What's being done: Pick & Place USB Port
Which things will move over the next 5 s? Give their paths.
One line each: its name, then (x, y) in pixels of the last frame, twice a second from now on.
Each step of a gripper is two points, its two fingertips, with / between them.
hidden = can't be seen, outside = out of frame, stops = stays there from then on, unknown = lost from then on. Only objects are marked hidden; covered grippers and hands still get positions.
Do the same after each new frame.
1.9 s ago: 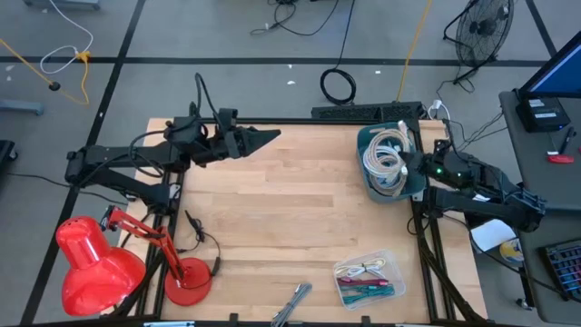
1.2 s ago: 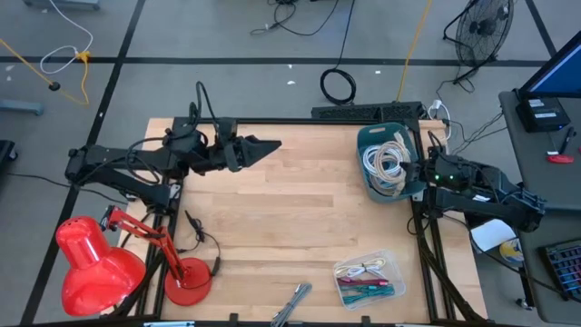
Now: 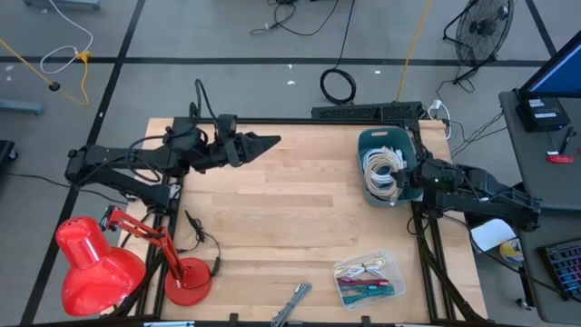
bundled grey USB cable: (290, 306) (290, 306) (290, 306) (290, 306) (290, 306) (290, 306) (290, 306) (290, 306) (290, 306) (293, 296) (308, 246)
robot's left gripper: (281, 138)/(279, 140) (281, 139)/(279, 141) (282, 137)/(279, 139) (285, 163)/(284, 167) (301, 225)/(302, 233) (319, 278)/(325, 288) (297, 296)/(306, 306) (282, 298)/(291, 307) (289, 309)/(298, 317) (278, 295)/(286, 300) (295, 251)/(296, 251)
robot's right gripper: (392, 174)/(396, 174) (396, 172)/(405, 172) (400, 164)/(411, 162) (348, 132)/(353, 127) (343, 154)/(347, 148) (363, 178)/(365, 170) (382, 183)/(384, 174) (384, 190)/(387, 183) stops

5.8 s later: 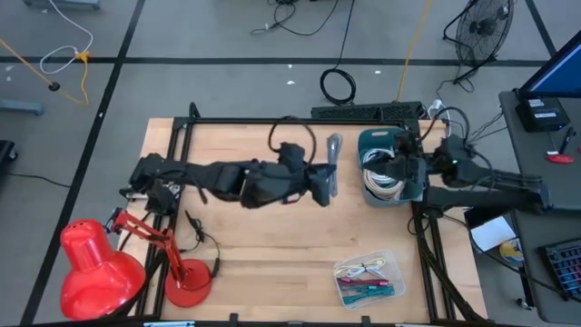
bundled grey USB cable: (333, 165) (335, 167) (337, 169) (339, 174) (339, 174) (340, 182) (357, 207) (376, 243) (377, 261) (373, 275) (370, 285)
robot's left gripper: (333, 165)/(334, 165) (340, 168)/(341, 169) (338, 168)/(338, 169) (340, 174)/(341, 175) (340, 177)/(340, 178) (337, 190)/(341, 196) (314, 183)/(316, 190) (301, 186)/(305, 192) (297, 183)/(302, 189) (297, 185)/(303, 190) (324, 221)/(330, 227)
robot's right gripper: (372, 167)/(363, 165) (347, 171)/(338, 166) (343, 171)/(335, 164) (342, 168)/(336, 163) (340, 168)/(338, 166) (340, 172)/(340, 172) (356, 197)/(356, 197) (374, 246)/(374, 246) (380, 268)/(380, 268) (377, 294)/(377, 294) (370, 292)/(370, 292)

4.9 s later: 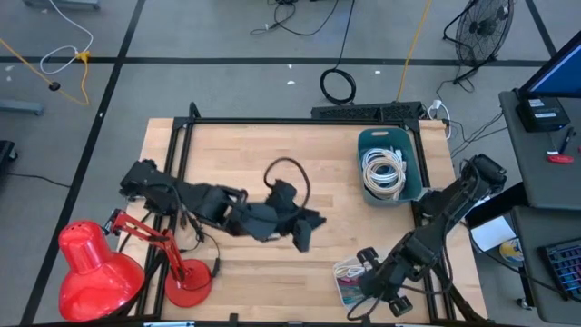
robot's left gripper: (318, 212)/(324, 217) (326, 244)/(332, 250) (326, 242)/(332, 248) (311, 225)/(316, 228) (346, 234)/(346, 234) (358, 244)/(358, 244) (362, 260)/(362, 260) (377, 263)/(377, 263) (361, 267)/(361, 267) (353, 257)/(353, 257) (354, 253)/(354, 253)
robot's right gripper: (372, 295)/(372, 295) (370, 286)/(370, 286) (369, 288)/(366, 283) (362, 260)/(360, 249) (386, 205)/(386, 205) (393, 190)/(393, 190) (393, 191)/(393, 191) (384, 205)/(384, 205) (364, 224)/(364, 224) (366, 245)/(366, 245) (374, 258)/(374, 258)

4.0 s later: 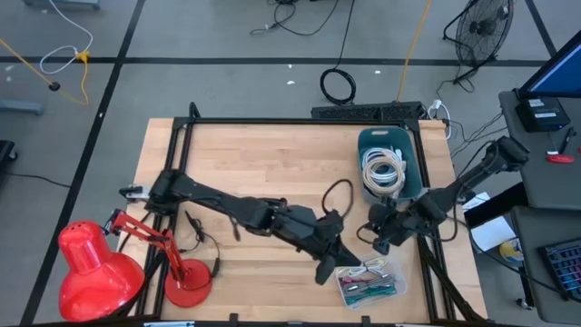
bundled grey USB cable: (369, 285) (369, 288) (369, 291) (369, 294) stops
clear plastic box of cables: (370, 280) (371, 282) (373, 285) (373, 288) stops
robot's left gripper: (361, 267)/(361, 267) (353, 257)/(353, 257) (354, 253)/(354, 253) (355, 249)/(355, 249) (354, 249)/(354, 249) (354, 235)/(354, 235) (343, 215)/(343, 215) (340, 215)/(340, 216) (339, 210)/(339, 210) stops
robot's right gripper: (364, 224)/(364, 224) (366, 245)/(366, 245) (374, 258)/(374, 258) (375, 263)/(375, 263) (378, 266)/(378, 266) (362, 260)/(362, 260) (352, 230)/(352, 230) (352, 201)/(352, 201) (360, 198)/(360, 198) (367, 205)/(367, 205) (367, 203)/(367, 203)

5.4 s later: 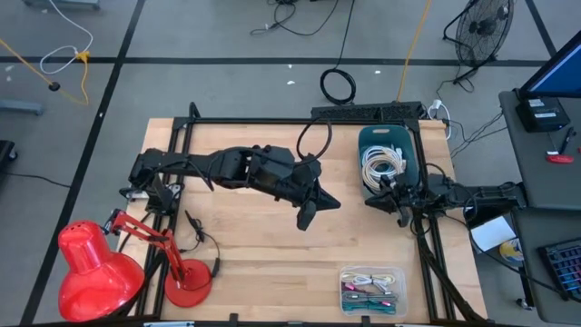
robot's left gripper: (340, 206)/(340, 206) (340, 206)/(341, 206) (340, 206)/(340, 206) (341, 201)/(341, 201) (342, 197)/(342, 197) (343, 195)/(343, 196) (342, 190)/(342, 191) (337, 184)/(337, 184) (308, 175)/(308, 175) (262, 177)/(262, 177) (238, 176)/(238, 176)

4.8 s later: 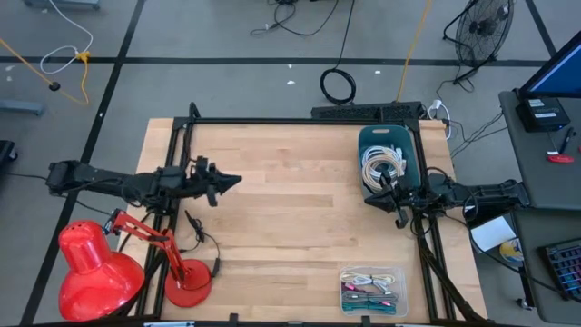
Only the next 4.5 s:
robot's left gripper: (244, 179)/(244, 179) (234, 173)/(234, 173) (236, 179)/(236, 179) (226, 166)/(226, 166) (223, 168)/(223, 168) (227, 179)/(227, 179) (227, 181)/(227, 181) (228, 183)/(228, 184) (227, 199)/(227, 200) (228, 198)/(228, 199)

